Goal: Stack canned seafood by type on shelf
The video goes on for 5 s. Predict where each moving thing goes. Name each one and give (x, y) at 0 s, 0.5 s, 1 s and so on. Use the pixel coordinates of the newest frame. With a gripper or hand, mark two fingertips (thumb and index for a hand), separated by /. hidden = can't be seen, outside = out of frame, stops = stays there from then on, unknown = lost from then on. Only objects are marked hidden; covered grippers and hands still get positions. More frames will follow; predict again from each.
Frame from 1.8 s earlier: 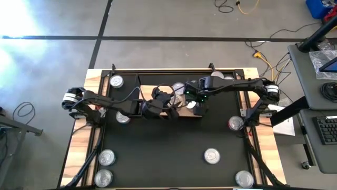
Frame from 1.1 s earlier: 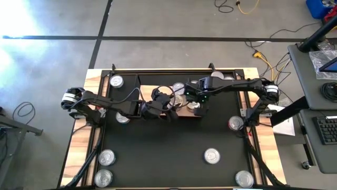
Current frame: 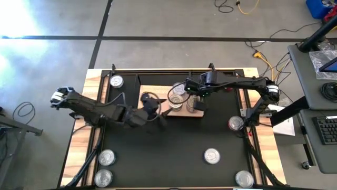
left gripper: (167, 99)/(172, 109) (160, 107)/(164, 116) (159, 107)/(164, 116) (158, 107)/(163, 116) (158, 107)/(163, 116) (157, 107)/(162, 116) (157, 107)/(162, 116) (157, 107)/(162, 116) (157, 106)/(162, 116) (156, 105)/(162, 114) (152, 103)/(158, 112)
right gripper: (187, 98)/(202, 101) (187, 99)/(201, 102) (186, 101)/(200, 103) (186, 103)/(200, 106) stops
human hand: outside outside outside outside (62, 91)/(65, 97) (72, 68)/(74, 74) (69, 7)/(68, 13) (75, 4)/(72, 7) outside outside outside

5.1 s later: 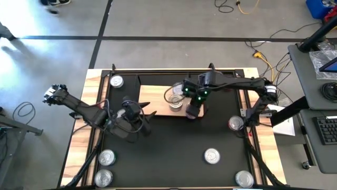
left gripper: (151, 102)/(157, 111) (150, 102)/(156, 111) (148, 102)/(155, 111) (147, 102)/(154, 110) (147, 104)/(153, 112) (147, 105)/(153, 113) (147, 104)/(153, 113) (146, 104)/(152, 113) (143, 107)/(148, 117) (135, 112)/(137, 122) (128, 117)/(125, 127)
right gripper: (186, 105)/(200, 109) (186, 104)/(200, 108) (187, 103)/(200, 107) (187, 102)/(200, 107) (185, 100)/(197, 104) (177, 98)/(189, 102) (171, 98)/(184, 103) (172, 98)/(185, 103) (175, 99)/(187, 104) (178, 100)/(189, 105) (182, 102)/(192, 107)

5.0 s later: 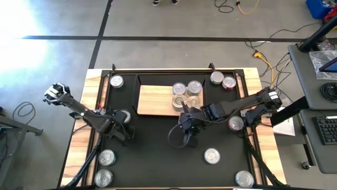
silver can: (123, 116) hidden hidden hidden hidden (152, 134) (152, 137) (149, 142) (150, 144) (155, 146) (164, 151)
left gripper: (128, 117)/(125, 127) (128, 116)/(125, 126) (128, 115)/(124, 126) (132, 117)/(127, 128) (141, 122)/(136, 134) (149, 128)/(145, 140) (153, 132)/(148, 144) (148, 137)/(144, 149) (147, 140)/(143, 152) (155, 140)/(149, 152) (163, 144)/(158, 156)
right gripper: (182, 102)/(192, 107) (183, 102)/(192, 107) (183, 101)/(192, 108) (183, 102)/(193, 108) (183, 104)/(194, 110) (183, 106)/(194, 111) (183, 107)/(194, 113) (183, 110)/(194, 115) stops

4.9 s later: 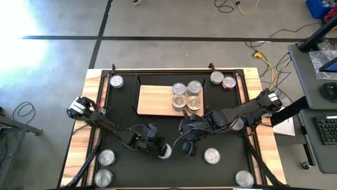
left gripper: (165, 145)/(159, 156) (154, 144)/(152, 156) (147, 148)/(153, 163) (153, 148)/(158, 163) (160, 145)/(163, 158) (150, 142)/(156, 158) (141, 141)/(155, 159) (144, 139)/(159, 158) (137, 142)/(153, 162) (137, 142)/(153, 162) (142, 141)/(158, 162)
right gripper: (183, 110)/(194, 115) (182, 118)/(194, 118) (175, 126)/(190, 123) (168, 128)/(183, 125) (167, 133)/(182, 131) (171, 131)/(186, 128) (169, 131)/(183, 127) (170, 134)/(183, 132) (172, 133)/(186, 130) stops

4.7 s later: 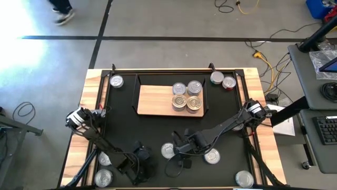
silver can: (168, 150) (168, 151) (168, 151) (167, 151) (167, 151) (166, 146) (164, 138) (162, 130) (161, 114) (157, 104) (157, 101)
left gripper: (138, 141)/(155, 161) (145, 141)/(160, 162) (152, 142)/(165, 162) (158, 143)/(169, 162) (160, 144)/(169, 160) (161, 139)/(167, 154) (160, 131)/(164, 146) (159, 123)/(162, 138) (158, 107)/(160, 122) (156, 97)/(156, 111) (157, 94)/(156, 108)
right gripper: (173, 132)/(187, 129) (171, 130)/(184, 128) (168, 127)/(182, 127) (167, 125)/(180, 125) (168, 124)/(182, 125) (173, 119)/(186, 120) (180, 112)/(191, 112) (187, 104)/(197, 105) (192, 102)/(201, 103) stops

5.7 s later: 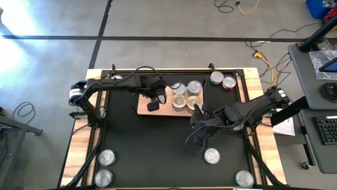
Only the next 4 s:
silver can: (159, 98) (163, 101) (162, 102) (161, 102) (163, 101) (165, 100) (167, 100) (167, 98) (166, 95)
left gripper: (160, 92)/(158, 105) (163, 94)/(162, 108) (162, 96)/(161, 109) (161, 95)/(160, 108) (163, 94)/(162, 107) (165, 94)/(164, 107) (165, 94)/(167, 107) (164, 92)/(167, 105) (163, 89)/(167, 102)

